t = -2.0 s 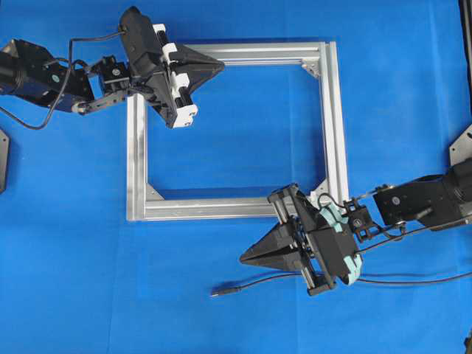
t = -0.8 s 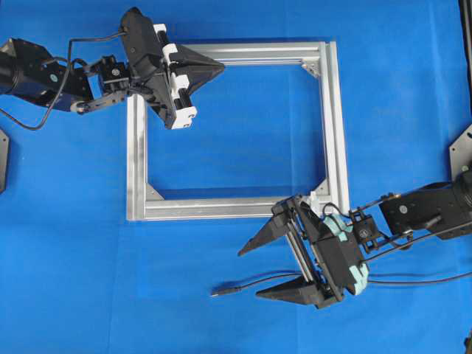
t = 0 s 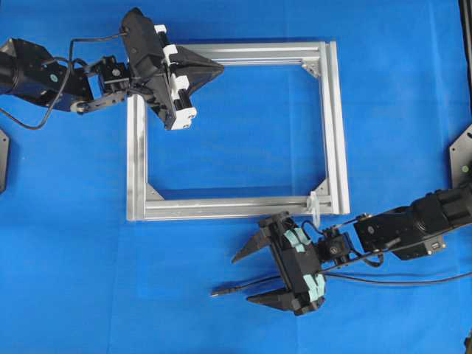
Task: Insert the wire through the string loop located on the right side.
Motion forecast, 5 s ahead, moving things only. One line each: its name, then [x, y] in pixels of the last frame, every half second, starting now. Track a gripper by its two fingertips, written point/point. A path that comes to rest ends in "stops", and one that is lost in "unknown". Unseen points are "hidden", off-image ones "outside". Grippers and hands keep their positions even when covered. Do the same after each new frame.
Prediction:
black wire with plug: [339, 278] [339, 278] [339, 272] [338, 274] [337, 275] [337, 275] [337, 275] [341, 273] [365, 257] [396, 235] [397, 222]
robot's right gripper: [242, 305]/[228, 259] [242, 291]/[236, 272] [240, 283]/[239, 282] [240, 289]/[240, 288] [240, 291]/[239, 290] [240, 291]/[239, 289] [240, 291]/[239, 289] [241, 290]/[240, 289] [296, 266]/[295, 265] [363, 243]/[362, 242] [370, 238]/[369, 237]

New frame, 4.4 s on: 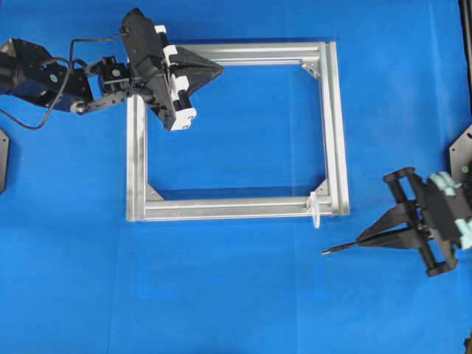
black wire with plug: [396, 237] [397, 224] [397, 211] [398, 203] [398, 203] [398, 203] [398, 203] [391, 206] [378, 210] stops
robot's left gripper: [218, 71]/[219, 74] [218, 71]/[219, 74] [218, 71]/[219, 74] [218, 71]/[219, 74] [218, 71]/[219, 74] [218, 71]/[219, 74] [218, 71]/[219, 74] [218, 71]/[219, 74] [218, 71]/[219, 74] [220, 83]/[221, 86] [215, 193]/[215, 196]
robot's right gripper: [357, 246]/[357, 244] [371, 239]/[370, 238] [361, 211]/[361, 210] [360, 207]/[360, 206] [360, 207]/[360, 206] [360, 207]/[359, 206] [360, 207]/[360, 206] [344, 209]/[344, 208] [314, 209]/[314, 208] stops

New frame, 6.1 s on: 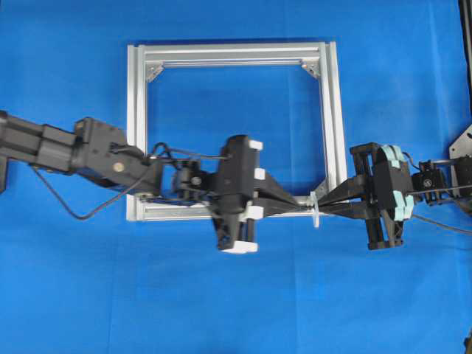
black wire with plug: [378, 210] [378, 210] [378, 210] [378, 210] [378, 210] [378, 210] [378, 210] [378, 210] [377, 212] [366, 215] [336, 223]
robot's left gripper: [293, 208]/[293, 212] [304, 210]/[304, 213] [305, 201]/[302, 233] [301, 194]/[298, 243] [298, 197]/[295, 244] [297, 197]/[295, 243] [295, 205]/[293, 235] [295, 211]/[295, 218] [294, 212]/[294, 219] [286, 211]/[285, 219] [218, 214]/[217, 221]
robot's right gripper: [313, 209]/[313, 208] [313, 209]/[313, 208] [313, 209]/[313, 208] [313, 209]/[313, 208] [313, 209]/[313, 208] [313, 209]/[313, 208] [313, 209]/[313, 208] [313, 209]/[313, 208] [318, 229]/[313, 191] [320, 235]/[314, 185] [320, 235]/[314, 185]

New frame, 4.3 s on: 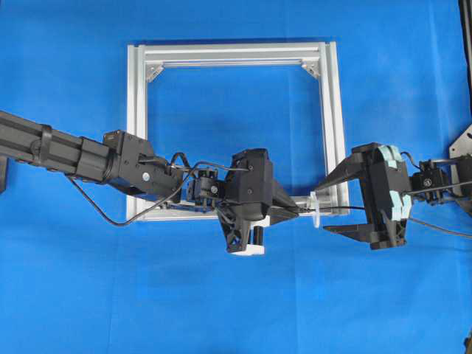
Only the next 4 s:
black wire with plug: [377, 212] [347, 220] [312, 221] [287, 214] [283, 213] [295, 211] [302, 209] stops
robot's left gripper: [294, 212]/[293, 219] [249, 214]/[248, 221] [165, 204]/[164, 212] [109, 196]/[108, 203] [104, 198]/[103, 205] [104, 180]/[96, 225] [116, 182]/[108, 229] [124, 180]/[114, 229] [124, 180]/[114, 229]
robot's right gripper: [320, 234]/[314, 184] [320, 235]/[314, 185] [320, 235]/[314, 185] [317, 235]/[311, 185] [317, 235]/[311, 185] [317, 236]/[312, 186] [322, 240]/[313, 187] [332, 240]/[321, 185] [332, 240]/[321, 185]

